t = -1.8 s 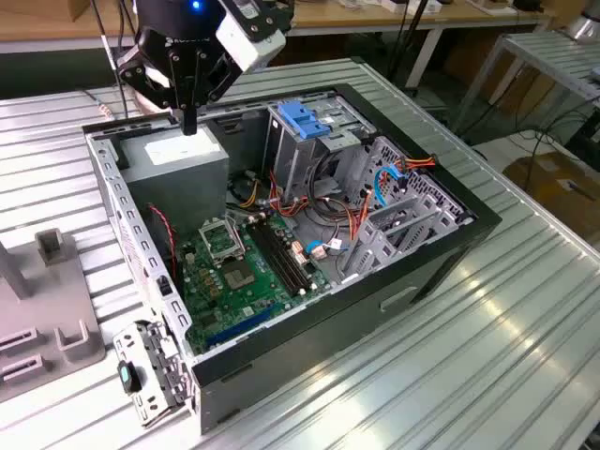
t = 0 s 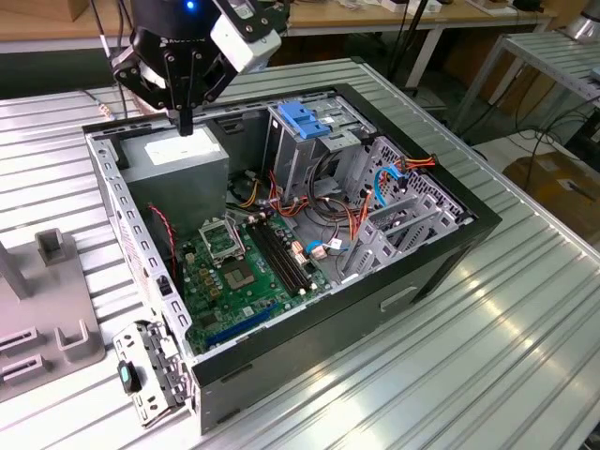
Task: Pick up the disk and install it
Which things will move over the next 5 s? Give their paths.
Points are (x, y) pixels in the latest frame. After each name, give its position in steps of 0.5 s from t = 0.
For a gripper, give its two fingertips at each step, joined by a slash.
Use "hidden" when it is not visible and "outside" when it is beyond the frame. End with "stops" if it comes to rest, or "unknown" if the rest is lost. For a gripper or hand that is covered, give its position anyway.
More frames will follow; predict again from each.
gripper: (188, 134)/(187, 135) (180, 136)/(180, 136) (179, 136)/(179, 137) (179, 136)/(179, 137) (177, 137)/(177, 137) (174, 138)/(174, 138) (174, 138)/(173, 138) (172, 138)/(172, 138) (168, 139)/(168, 139) stops

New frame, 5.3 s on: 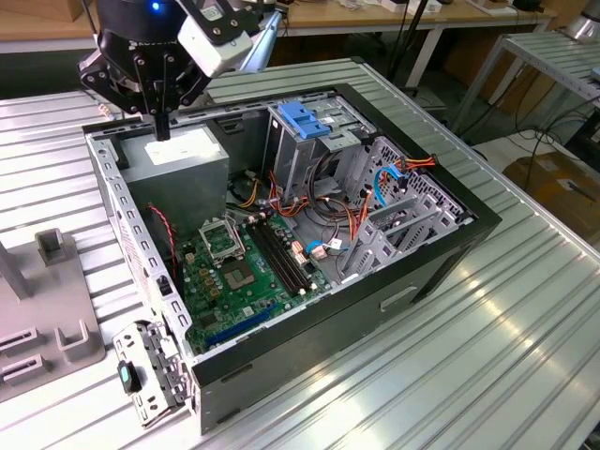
gripper: (164, 140)/(163, 140) (163, 140)/(162, 140) (162, 140)/(161, 140) (160, 141)/(159, 141) (159, 141)/(158, 141) (159, 141)/(158, 141) (157, 141)/(156, 141) (151, 143)/(151, 143) (147, 143)/(147, 143) stops

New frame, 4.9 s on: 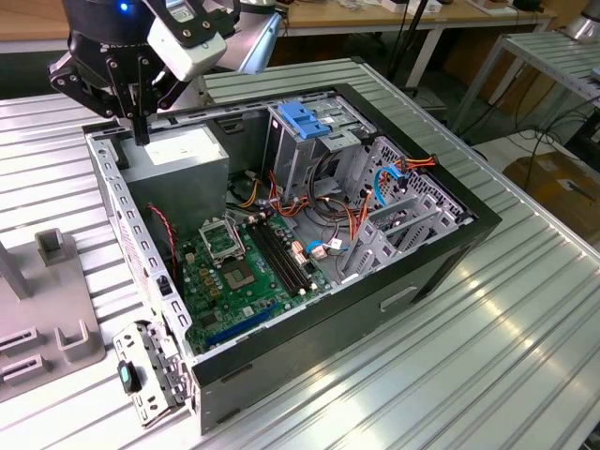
gripper: (144, 144)/(143, 144) (143, 144)/(143, 144) (142, 145)/(141, 145) (142, 145)/(141, 145) (139, 145)/(139, 145) (135, 146)/(134, 146) (134, 146)/(134, 146) (133, 146)/(132, 147) (130, 147)/(130, 147) (127, 148)/(126, 148) (125, 148)/(125, 148)

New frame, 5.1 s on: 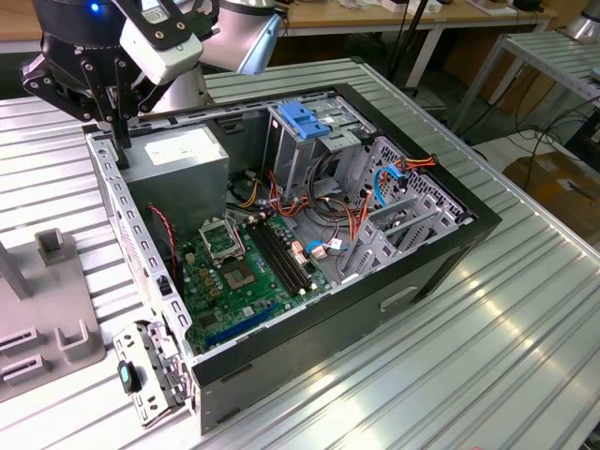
gripper: (125, 148)/(125, 148) (125, 148)/(124, 148) (122, 149)/(122, 149) (118, 150)/(118, 150) (117, 150)/(116, 150) (116, 150)/(115, 150) (113, 151)/(112, 151) (111, 151)/(111, 151) (110, 151)/(109, 152) stops

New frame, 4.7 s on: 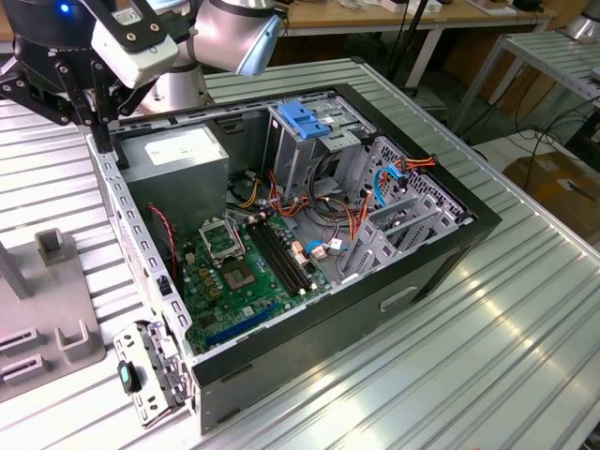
gripper: (107, 152)/(106, 152) (106, 152)/(105, 152) (106, 152)/(105, 153) (105, 153)/(105, 153) (100, 154)/(99, 154) (85, 157)/(85, 157) (72, 159)/(71, 159) (62, 160)/(62, 160) (53, 161)/(52, 161) (43, 162)/(43, 163) (39, 163)/(38, 163)

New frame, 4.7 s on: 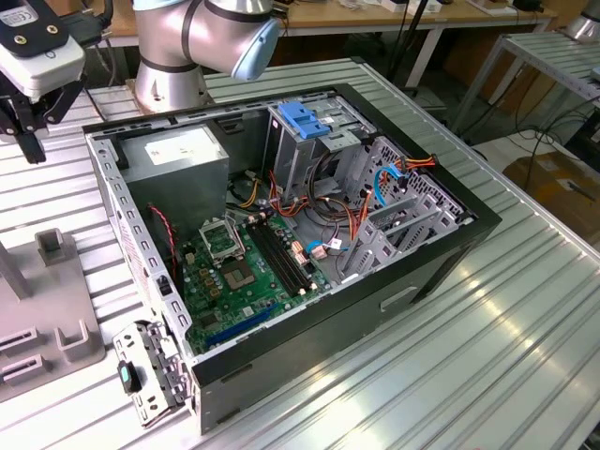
gripper: (40, 163)/(39, 163) (38, 163)/(38, 163) (38, 163)/(38, 164) (37, 164)/(37, 164) (26, 166)/(25, 166) (8, 169)/(7, 170) outside outside stops

